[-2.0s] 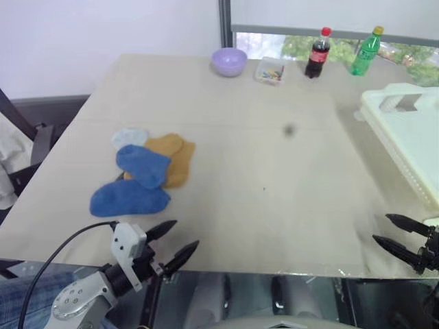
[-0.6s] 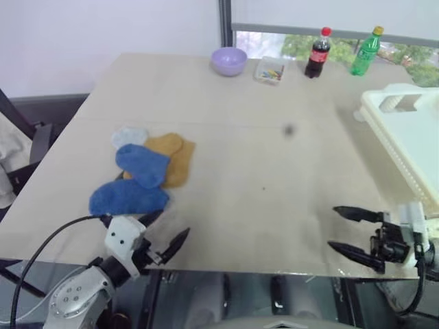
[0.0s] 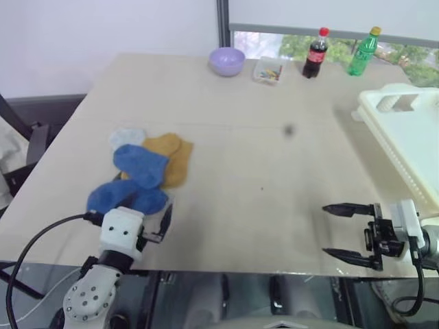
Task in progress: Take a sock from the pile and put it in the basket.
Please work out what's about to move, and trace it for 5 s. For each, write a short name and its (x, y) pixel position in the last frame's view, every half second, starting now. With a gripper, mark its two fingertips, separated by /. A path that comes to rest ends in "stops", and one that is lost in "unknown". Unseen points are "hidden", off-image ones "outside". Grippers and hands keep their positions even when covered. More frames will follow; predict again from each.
blue sock: (129, 197) (129, 197) (138, 204) (216, 204) (251, 210) (259, 214) (261, 214) (269, 217) (277, 222) (284, 225) (284, 225)
left gripper: (137, 193)/(172, 202) (142, 196)/(174, 202) (165, 209)/(175, 210) (242, 215)/(246, 217) (280, 216)/(285, 219) (261, 196)/(270, 206) (231, 184)/(240, 193) (223, 204)/(230, 216) (187, 190)/(199, 202) (151, 179)/(166, 191) (143, 182)/(157, 186)
right gripper: (322, 208)/(322, 249) (326, 203)/(323, 243) (328, 202)/(324, 240) (333, 198)/(329, 236) (335, 193)/(330, 229) (323, 196)/(317, 228) (296, 213)/(288, 229) (303, 213)/(302, 221) (312, 190)/(306, 215) (317, 170)/(309, 208) (315, 170)/(307, 206)

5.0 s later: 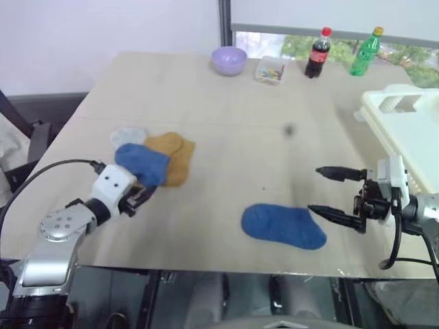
blue sock: (143, 164) (143, 161) (185, 164) (239, 171) (260, 174) stops
left gripper: (143, 182)/(157, 186) (151, 175)/(154, 177) (200, 168)/(210, 173) (262, 164)/(278, 173) (266, 162)/(286, 174) (223, 164)/(240, 173) (222, 165)/(232, 171) (221, 167)/(223, 169) (228, 171)/(233, 174) (228, 171)/(233, 173) (228, 166)/(230, 169)
right gripper: (315, 170)/(307, 206) (317, 169)/(308, 205) (322, 170)/(312, 204) (329, 171)/(315, 203) (323, 171)/(308, 195) (301, 170)/(285, 183) (294, 175)/(285, 183) (288, 180)/(286, 182) stops

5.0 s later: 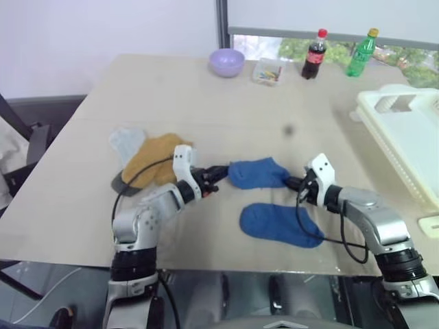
blue sock: (281, 224) (281, 224) (281, 224) (281, 224) (281, 224) (282, 225) (284, 226) (286, 225) (281, 218) (263, 209) (258, 210)
blue sock: (259, 174) (256, 174) (254, 175) (254, 175) (262, 177) (272, 198) (280, 215) (286, 224) (281, 217) (263, 208) (258, 208)
left gripper: (228, 166)/(230, 169) (228, 170)/(231, 173) (226, 178)/(230, 181) (224, 176)/(226, 179) (233, 166)/(235, 169) (237, 189)/(240, 192) (242, 209)/(245, 213) (247, 218)/(250, 221) (245, 204)/(247, 207) (230, 194)/(232, 197) (225, 194)/(227, 196)
right gripper: (285, 179)/(283, 182) (283, 179)/(281, 181) (282, 178)/(280, 181) (283, 179)/(280, 182) (287, 184)/(285, 188) (303, 206)/(301, 210) (315, 224)/(312, 228) (329, 239)/(313, 251) (308, 193)/(297, 211) (285, 202)/(284, 207) (275, 204)/(273, 208)

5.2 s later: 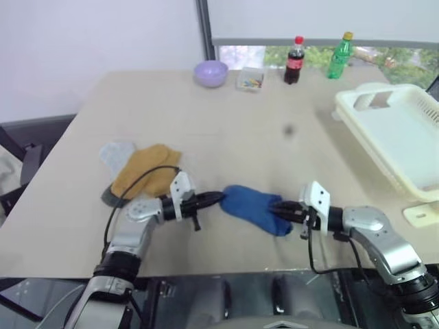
blue sock: (256, 210) (235, 207) (264, 220) (272, 220) (272, 217) (273, 216) (276, 213) (279, 212) (275, 211) stops
blue sock: (256, 208) (235, 206) (264, 218) (272, 219) (272, 216) (273, 215) (276, 212) (279, 209) (276, 209) stops
left gripper: (224, 193)/(226, 196) (203, 194)/(205, 197) (228, 204)/(232, 213) (239, 195)/(244, 206) (244, 182)/(250, 193) (235, 197)/(240, 206) (244, 198)/(251, 205) (259, 191)/(267, 196) (250, 196)/(264, 204) (262, 196)/(275, 202) (263, 189)/(274, 193)
right gripper: (270, 204)/(269, 209) (266, 201)/(264, 207) (261, 197)/(259, 203) (266, 204)/(263, 210) (272, 214)/(270, 220) (283, 207)/(275, 233) (282, 203)/(272, 236) (281, 202)/(271, 234) stops

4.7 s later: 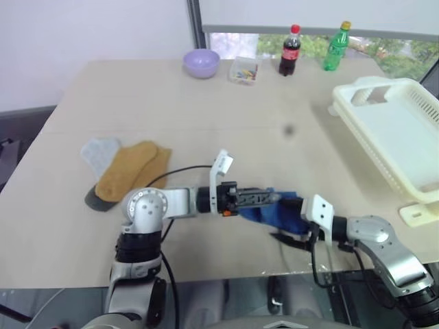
blue sock: (276, 211) (274, 211) (276, 210) (280, 210) (286, 211) (289, 209) (291, 207) (291, 206) (291, 205) (291, 197) (292, 184)
blue sock: (277, 209) (274, 209) (276, 209) (280, 209) (286, 209) (289, 207) (291, 206) (291, 205) (291, 204) (291, 196) (292, 183)
left gripper: (272, 193)/(281, 197) (256, 185)/(269, 191) (257, 202)/(269, 208) (267, 194)/(274, 196) (277, 197)/(284, 199) (287, 200)/(294, 202) (293, 199)/(300, 201) (295, 196)/(301, 199) (297, 194)/(303, 196) (288, 189)/(295, 198) (272, 181)/(282, 203)
right gripper: (280, 202)/(270, 234) (278, 201)/(268, 233) (278, 200)/(267, 232) (278, 200)/(267, 232) (279, 200)/(267, 232) (282, 193)/(271, 223) (291, 190)/(279, 217) (297, 194)/(283, 213) (303, 199)/(288, 210) (300, 193)/(289, 198) (299, 182)/(292, 186)

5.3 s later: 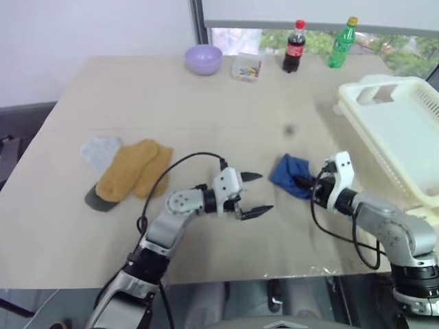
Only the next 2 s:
blue sock: (292, 176) (365, 149) (418, 138) (418, 144) (411, 143)
blue sock: (292, 175) (365, 148) (418, 137) (418, 144) (411, 142)
left gripper: (263, 176)/(274, 206) (274, 162)/(288, 193) (281, 152)/(298, 183) (259, 156)/(277, 183) (208, 193)/(231, 214)
right gripper: (298, 176)/(293, 178) (373, 149)/(367, 152) (420, 137)/(414, 140) (421, 104)/(392, 121) (363, 178)/(341, 197)

